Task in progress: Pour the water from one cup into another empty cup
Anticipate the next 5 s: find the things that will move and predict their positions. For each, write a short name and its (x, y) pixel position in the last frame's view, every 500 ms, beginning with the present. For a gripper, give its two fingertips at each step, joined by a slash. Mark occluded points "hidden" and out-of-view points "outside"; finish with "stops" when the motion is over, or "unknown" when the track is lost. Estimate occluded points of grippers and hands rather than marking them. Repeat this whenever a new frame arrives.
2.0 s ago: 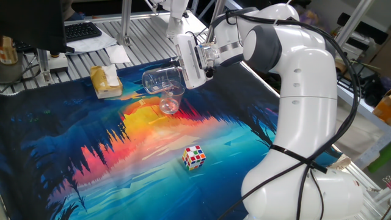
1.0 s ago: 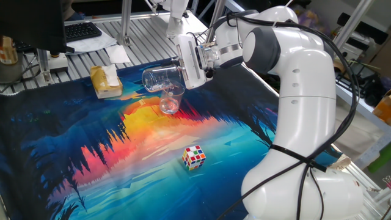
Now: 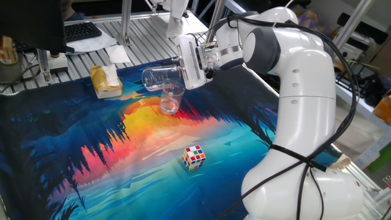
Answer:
clear glass beaker: (162, 78) (161, 78) (161, 79) (160, 80) (159, 81) (159, 82) (158, 82) (158, 84) (157, 85) (156, 86) (153, 88)
gripper: (161, 67)/(161, 67) (161, 67)/(161, 67) (161, 68)/(161, 67) (160, 68)/(160, 68) (158, 69)/(158, 68) (156, 69)/(156, 69) (155, 70)/(154, 70) (152, 73)/(152, 72) (150, 76)/(150, 75) (147, 78)/(147, 78) (143, 83)/(142, 83)

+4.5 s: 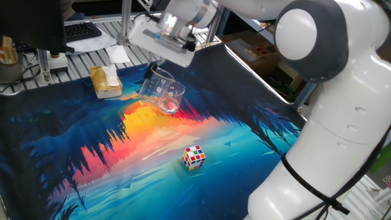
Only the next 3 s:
clear glass beaker: (156, 86) (153, 88) (150, 92) (148, 94) (147, 97) (145, 100) (144, 104)
gripper: (147, 79)/(147, 78) (143, 83)/(142, 83) (140, 86)/(139, 86) (137, 89)/(136, 89) (136, 92)/(135, 92) (135, 96)/(134, 96) (134, 100)/(134, 100)

